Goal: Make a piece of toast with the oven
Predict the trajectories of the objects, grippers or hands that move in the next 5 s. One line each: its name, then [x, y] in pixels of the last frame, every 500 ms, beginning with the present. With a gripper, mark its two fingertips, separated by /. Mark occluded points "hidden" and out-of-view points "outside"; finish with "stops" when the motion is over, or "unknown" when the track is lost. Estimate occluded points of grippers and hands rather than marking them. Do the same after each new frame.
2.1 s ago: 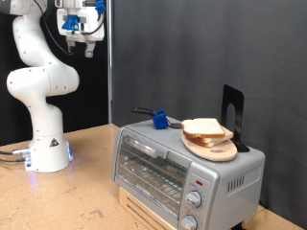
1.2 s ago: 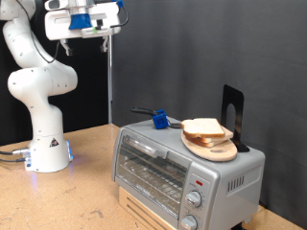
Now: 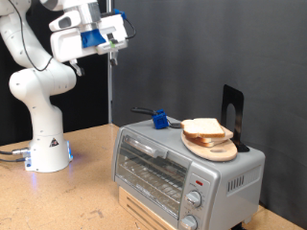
glass oven door with handle: [150, 172] [150, 172] [150, 172] [150, 172] [150, 172] [146, 173] [138, 178] [132, 183] [129, 188] [124, 196] [120, 205]
gripper: [84, 75]/[112, 67] [99, 95]/[127, 86] [102, 103]/[129, 93] [104, 116]/[130, 106] [105, 134]/[132, 126] [100, 149]/[128, 142] [83, 160]/[113, 155] [71, 170]/[102, 165] [65, 175]/[96, 170] [53, 185]/[86, 182] [47, 203]/[81, 201]

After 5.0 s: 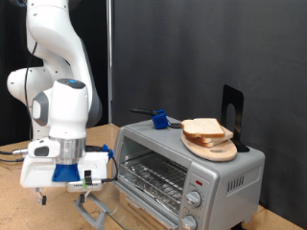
glass oven door with handle: [120, 205] [118, 210] [117, 216] stops
gripper: [47, 203]/[81, 201] [46, 214]/[80, 212] [46, 227]/[80, 226] outside/[88, 227] [45, 217]/[79, 212] [42, 210]/[75, 204] [36, 190]/[70, 179] [44, 162]/[76, 145] [65, 149]/[94, 130] [90, 123]/[113, 106] [116, 107]/[132, 89]

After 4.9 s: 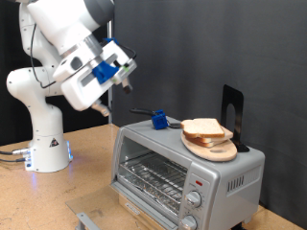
gripper: [109, 113]/[127, 95] [136, 86]/[145, 75] [147, 74]/[153, 66] [143, 75]/[149, 68] [144, 76]/[144, 72] [149, 85]/[146, 81] [153, 99]/[151, 93] [156, 111]/[154, 105] [158, 118]/[155, 111] [159, 122]/[156, 115] [160, 123]/[157, 116]

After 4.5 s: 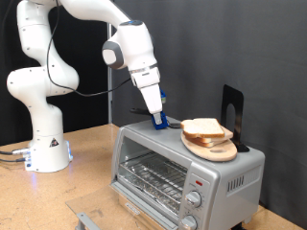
gripper: [159, 122]/[156, 115] [160, 123]/[157, 116] [161, 124]/[158, 117] [162, 125]/[159, 119] [162, 124]/[160, 119] [163, 124]/[162, 120] [162, 127]/[162, 122] [163, 128]/[163, 120] [160, 124]/[160, 115] [158, 124]/[157, 115] [159, 124]/[156, 116]

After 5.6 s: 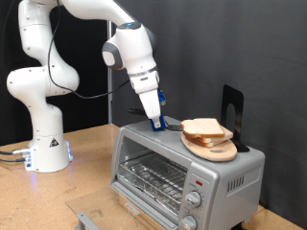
fork with blue grip block: [157, 120] [157, 120] [157, 119] [158, 119] [161, 115] [157, 109] [148, 105] [138, 104] [128, 110] [118, 116] [129, 120]
gripper: [158, 125]/[156, 116] [159, 125]/[156, 116] [159, 125]/[157, 117] [159, 124]/[158, 119] [160, 122]/[160, 118] [162, 112]/[162, 108] [153, 109]/[155, 104] [125, 110]/[129, 105] [107, 116]/[112, 111] [111, 122]/[117, 116] [123, 127]/[128, 121]

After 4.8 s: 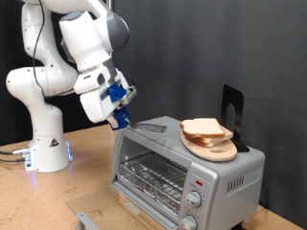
fork with blue grip block: [123, 119] [137, 123] [142, 120] [145, 121] [148, 121] [152, 121] [150, 121] [149, 120] [146, 119] [142, 120] [140, 119]
gripper: [117, 125]/[122, 119] [132, 129]/[136, 123] [137, 126]/[141, 120] [139, 124]/[142, 118] [140, 124]/[143, 118] [148, 127]/[151, 121] [149, 127]/[151, 121] [145, 127]/[148, 120] [142, 125]/[145, 119] [137, 125]/[141, 119] [136, 125]/[140, 119]

